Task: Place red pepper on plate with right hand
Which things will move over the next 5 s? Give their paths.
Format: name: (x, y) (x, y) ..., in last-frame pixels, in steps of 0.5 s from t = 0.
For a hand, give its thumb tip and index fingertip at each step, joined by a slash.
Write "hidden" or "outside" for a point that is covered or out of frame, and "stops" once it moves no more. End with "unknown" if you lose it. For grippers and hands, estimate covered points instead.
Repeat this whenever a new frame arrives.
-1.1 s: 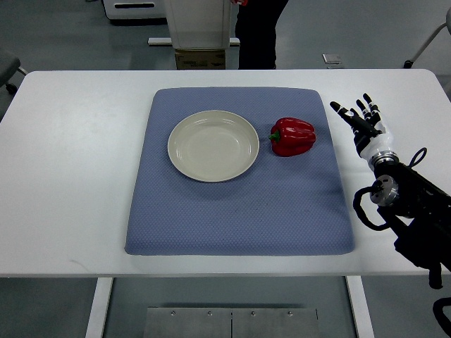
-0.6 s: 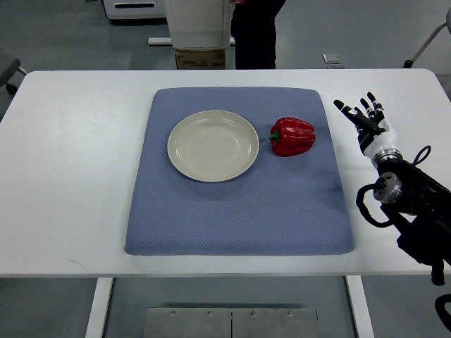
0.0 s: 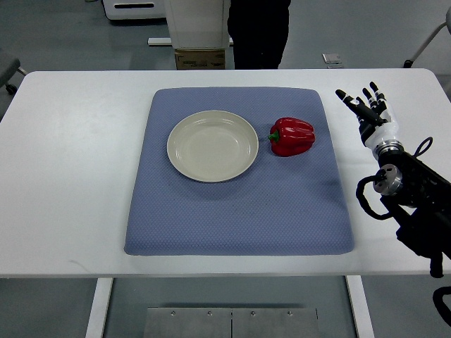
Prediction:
red bell pepper: (292, 137) (292, 137) (292, 137) (292, 137) (292, 137) (292, 137) (292, 137) (292, 137) (292, 137) (291, 137) (271, 136)
five-fingered robot hand: (337, 92)/(371, 82) (334, 89)/(367, 79) (328, 75)/(362, 62) (304, 51)/(337, 16) (248, 76)/(261, 17) (245, 124)/(225, 62) (259, 145)/(224, 92) (276, 153)/(240, 104) (294, 153)/(265, 106) (292, 151)/(270, 117) (270, 148)/(252, 120)

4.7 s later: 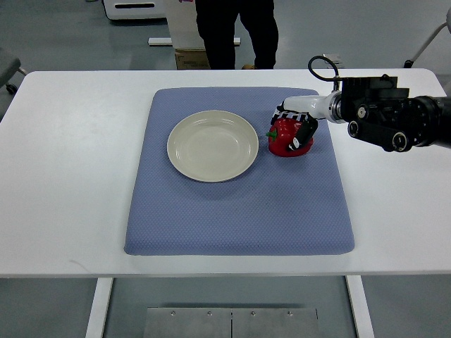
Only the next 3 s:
red bell pepper: (290, 137) (259, 136) (229, 134) (238, 134) stops
five-fingered robot hand: (289, 149)/(272, 122) (258, 148)/(241, 119) (228, 146)/(210, 117) (242, 143)/(223, 109) (235, 137)/(216, 86) (219, 106)/(222, 54) (253, 49)/(277, 19)

